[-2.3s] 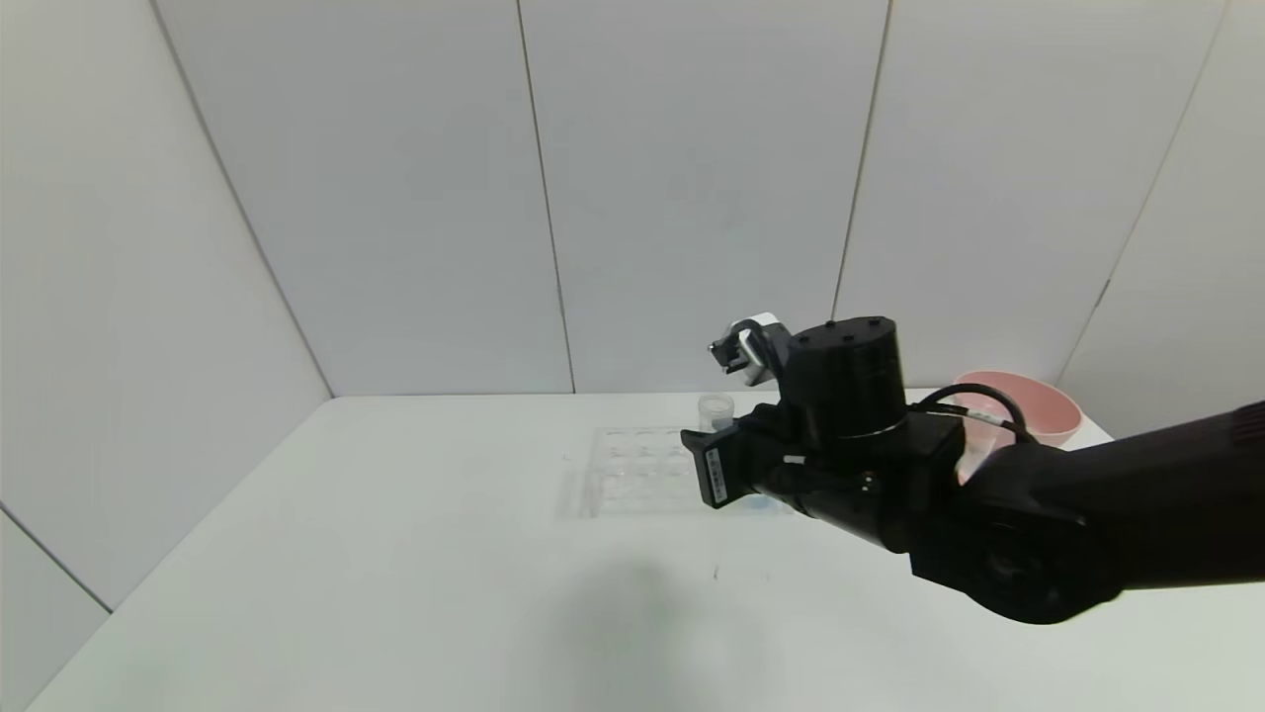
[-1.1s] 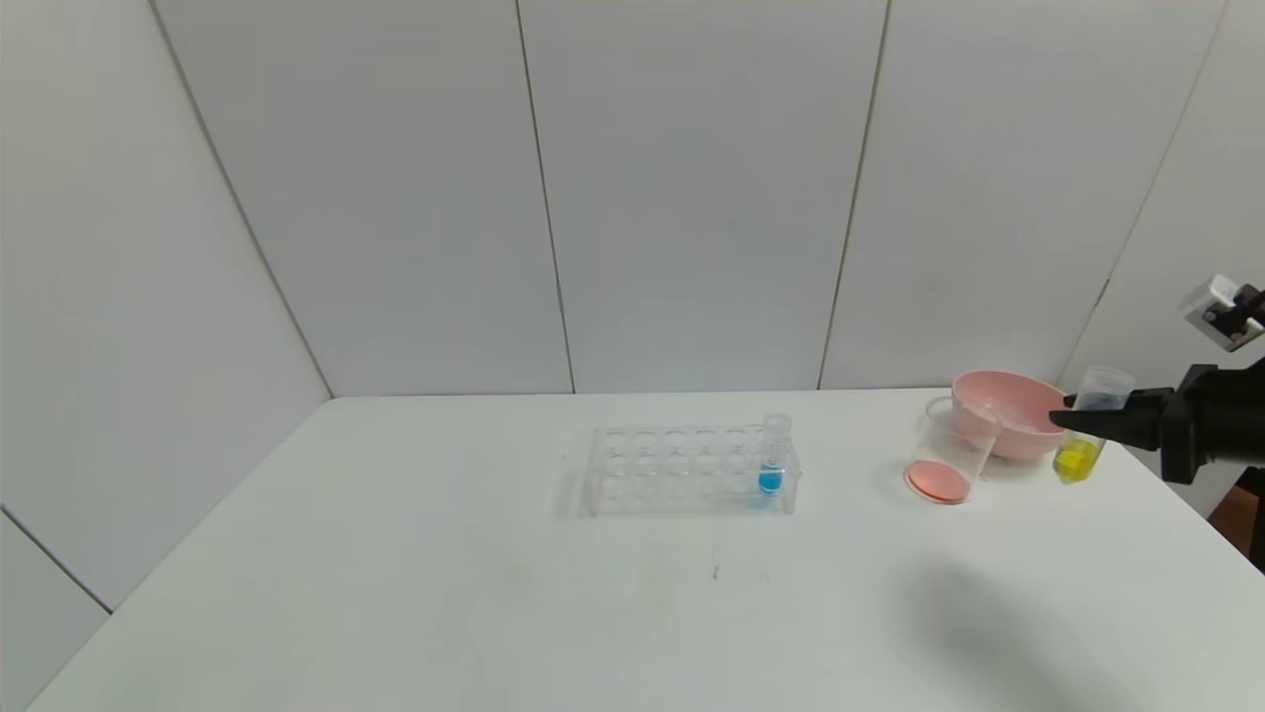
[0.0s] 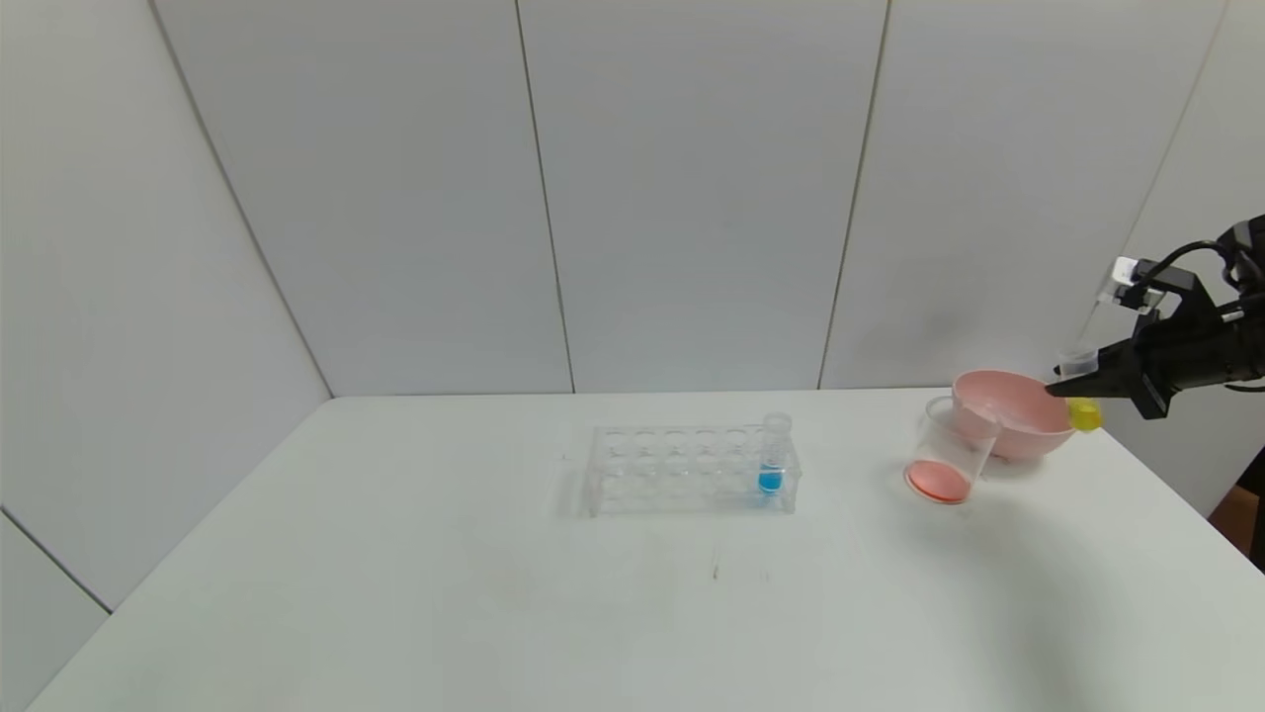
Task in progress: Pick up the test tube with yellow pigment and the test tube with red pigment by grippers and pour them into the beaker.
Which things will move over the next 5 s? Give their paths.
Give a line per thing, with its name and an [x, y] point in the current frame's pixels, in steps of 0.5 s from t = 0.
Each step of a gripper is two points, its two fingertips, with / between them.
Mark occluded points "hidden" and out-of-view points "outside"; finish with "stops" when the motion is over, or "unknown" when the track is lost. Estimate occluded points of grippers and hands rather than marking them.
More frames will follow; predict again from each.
test tube with yellow pigment: [1079, 392] [1068, 392] [1057, 392] [1047, 391] [1044, 387] [1046, 386] [1042, 394] [1037, 402] stops
robot's right gripper: [1049, 389]/[1056, 374] [1017, 400]/[1023, 384] [1015, 401]/[1020, 383] [1018, 402]/[1022, 383] [1029, 401]/[1033, 381] [1029, 400]/[1032, 379] [1019, 408]/[1020, 387] [1016, 417]/[1017, 395] [1019, 421]/[1019, 400] stops

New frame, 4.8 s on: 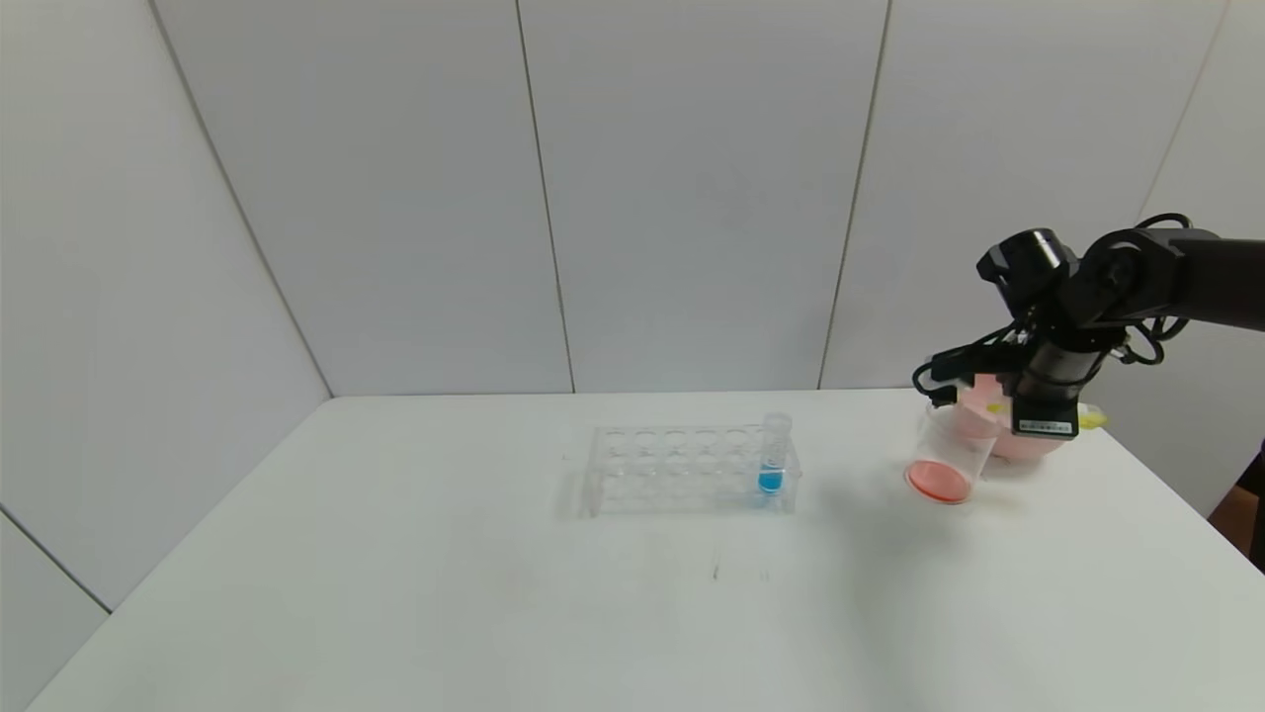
test tube with yellow pigment: [1032, 409] [1039, 403] [1047, 396] [1053, 389] [1047, 380] [1035, 382] [1021, 388] [1011, 392] [1049, 363] [1086, 336] [1091, 331]
robot's right gripper: [1022, 424]/[1022, 402] [1035, 420]/[1033, 398] [1037, 414]/[1034, 391] [1046, 400]/[1041, 377] [1043, 388]/[1034, 365] [1035, 391]/[1025, 367] [1037, 392]/[1028, 368] [981, 410]/[984, 388] [1006, 391]/[1021, 379] [1064, 325]/[1087, 320] [1077, 308]/[1101, 308]

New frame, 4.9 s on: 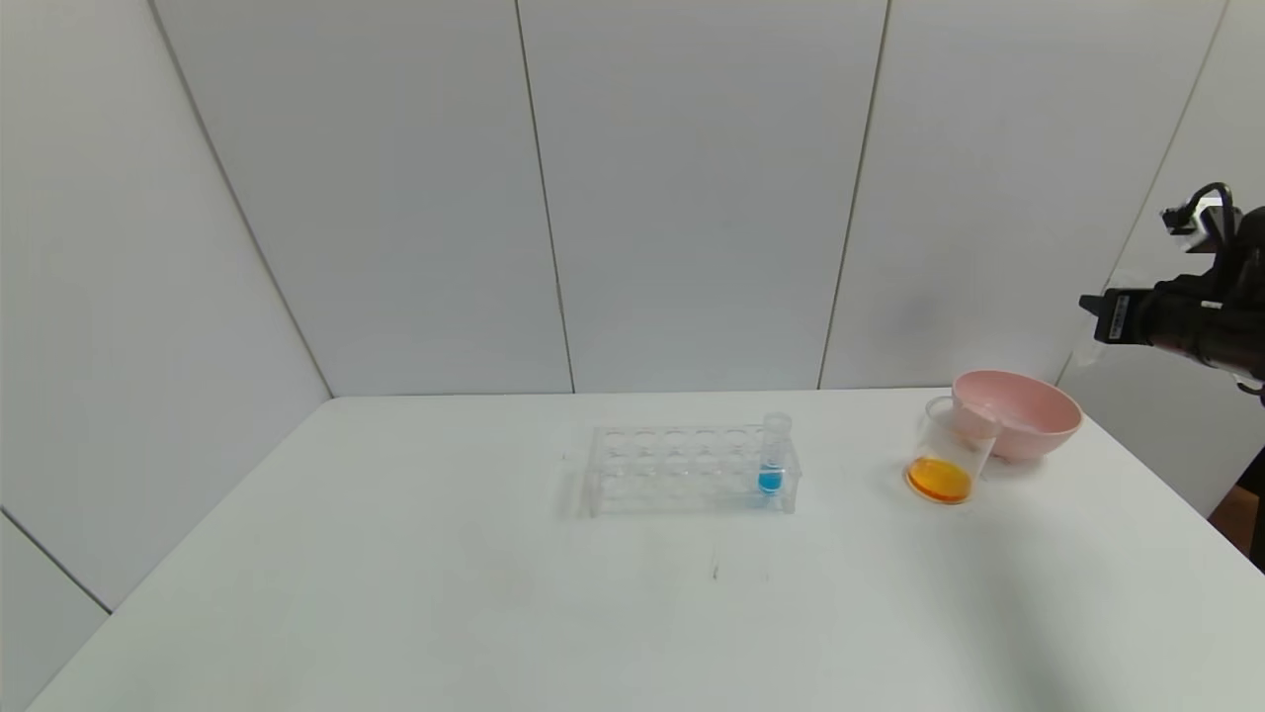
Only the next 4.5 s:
test tube with yellow pigment: [1097, 326] [1053, 365] [1041, 376] [1033, 389] [1025, 409] [1022, 418] stops
robot's right gripper: [1082, 304]/[1107, 304] [1036, 348]/[1059, 349] [1022, 363]/[1043, 364] [1012, 361]/[1051, 363] [1002, 359]/[1063, 361] [944, 330]/[1016, 330] [938, 311]/[1021, 307] [1089, 253]/[1210, 248] outside outside

